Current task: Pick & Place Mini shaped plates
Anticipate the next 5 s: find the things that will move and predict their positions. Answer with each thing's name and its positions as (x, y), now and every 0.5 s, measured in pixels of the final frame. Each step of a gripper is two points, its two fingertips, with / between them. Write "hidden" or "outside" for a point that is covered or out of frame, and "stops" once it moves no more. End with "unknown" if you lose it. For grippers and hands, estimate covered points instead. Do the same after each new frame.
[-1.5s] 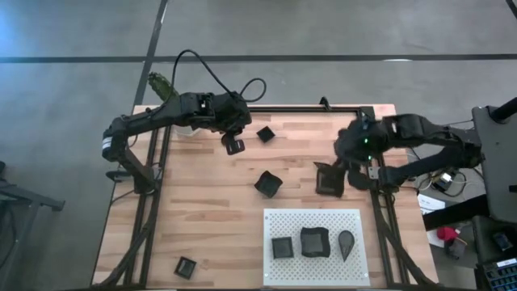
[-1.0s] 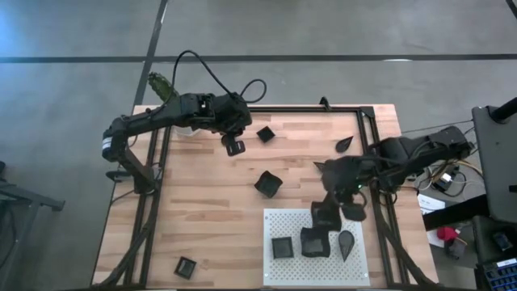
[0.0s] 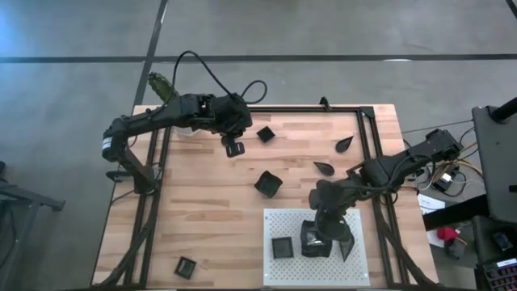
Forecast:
robot's left gripper: (244, 130)/(244, 130) (244, 130)/(244, 130) (244, 130)/(244, 130) (244, 130)/(244, 130) (244, 130)/(244, 130) (244, 130)/(244, 130) (253, 125)/(253, 125) (256, 123)/(256, 123) (257, 126)/(257, 126) (257, 129)/(257, 129) (259, 133)/(259, 133)
robot's right gripper: (317, 224)/(317, 224) (319, 227)/(319, 227) (319, 227)/(319, 227) (319, 230)/(317, 225) (319, 214)/(319, 209) (347, 161)/(349, 158) (362, 162)/(363, 160) (362, 163)/(364, 162) (356, 151)/(358, 150) (352, 150)/(354, 150) (342, 155)/(344, 154)

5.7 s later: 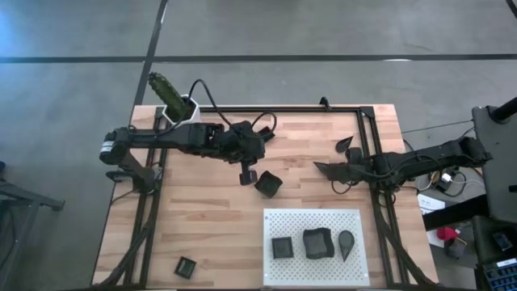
black teardrop plate: (325, 168) (325, 168) (325, 168) (325, 168) (324, 169) (323, 169) (325, 166) (333, 159) (350, 170) (360, 195) (351, 210)
robot's right gripper: (337, 168)/(339, 168) (336, 168)/(339, 168) (335, 169)/(338, 169) (332, 170)/(335, 170) (334, 170)/(334, 170) (332, 169)/(332, 169) (332, 167)/(332, 167) (346, 155)/(346, 155) (353, 163)/(353, 163) (359, 184)/(359, 184) (350, 199)/(350, 199)

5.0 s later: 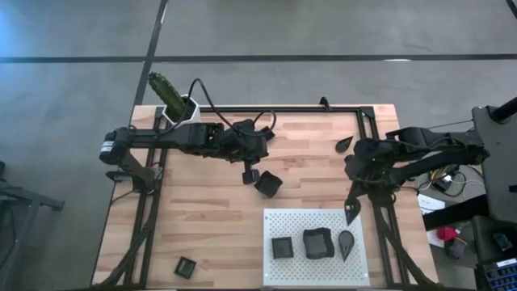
black teardrop plate: (351, 210) (351, 226) (349, 240) (348, 247) stops
robot's right gripper: (350, 199)/(350, 199) (349, 216)/(349, 216) (348, 228)/(348, 228) (346, 237)/(346, 237) (345, 236)/(345, 236) (343, 234)/(343, 234) (345, 232)/(345, 232) (346, 233)/(346, 233) (346, 234)/(344, 230) (352, 231)/(350, 227) (345, 230)/(343, 228)

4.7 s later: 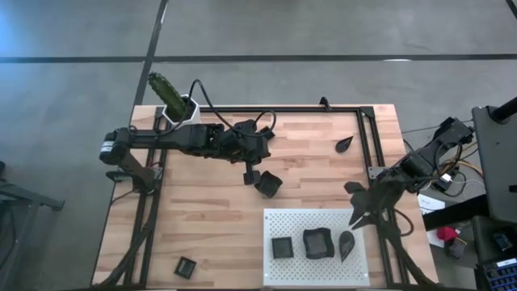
robot's left gripper: (269, 155)/(269, 155) (269, 155)/(269, 155) (268, 155)/(268, 155) (268, 155)/(268, 155) (262, 160)/(262, 160) (262, 160)/(262, 160) (263, 160)/(263, 160) (258, 163)/(258, 163) (242, 182)/(242, 182) (242, 177)/(242, 177) (245, 163)/(245, 163)
robot's right gripper: (353, 229)/(351, 226) (341, 233)/(340, 230) (341, 234)/(339, 231) (343, 235)/(342, 233) (348, 236)/(346, 234) (360, 248)/(358, 246) (357, 247)/(355, 245) (353, 245)/(351, 243) (339, 228)/(338, 226) (336, 211)/(335, 208) (335, 201)/(334, 198)

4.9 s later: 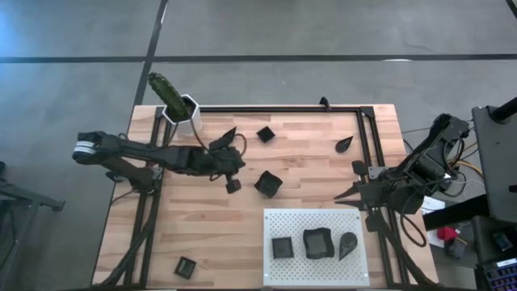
black wavy square plate: (268, 184) (268, 184) (268, 184) (268, 183) (267, 183) (266, 185) (267, 185) (270, 167) (284, 162) (297, 184) (307, 214)
robot's left gripper: (245, 164)/(245, 164) (247, 164)/(247, 166) (256, 169)/(258, 172) (259, 174)/(261, 177) (258, 176)/(260, 179) (259, 179)/(261, 182) (261, 179)/(261, 179) (265, 159)/(265, 159) (279, 152)/(279, 152) (295, 172)/(295, 172) (307, 201)/(307, 201)
robot's right gripper: (335, 202)/(334, 199) (334, 197)/(334, 195) (333, 195)/(333, 193) (333, 195)/(333, 193) (333, 195)/(333, 193) (333, 195)/(333, 193) (333, 196)/(333, 193) (333, 196)/(333, 194) (333, 196)/(333, 193) (337, 191)/(337, 188) (340, 187)/(340, 185)

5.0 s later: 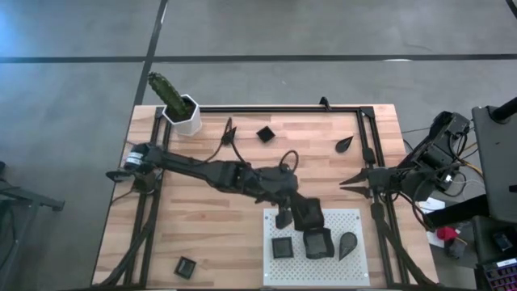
black wavy square plate: (307, 214) (315, 236) stops
robot's left gripper: (307, 201)/(307, 201) (316, 225)/(316, 225) (316, 227)/(316, 227) (316, 225)/(316, 228) (316, 224)/(316, 229) (319, 218)/(319, 221) (318, 218)/(318, 220) (317, 228)/(316, 230) (313, 223)/(312, 226) (278, 209)/(278, 212) (238, 214)/(239, 216)

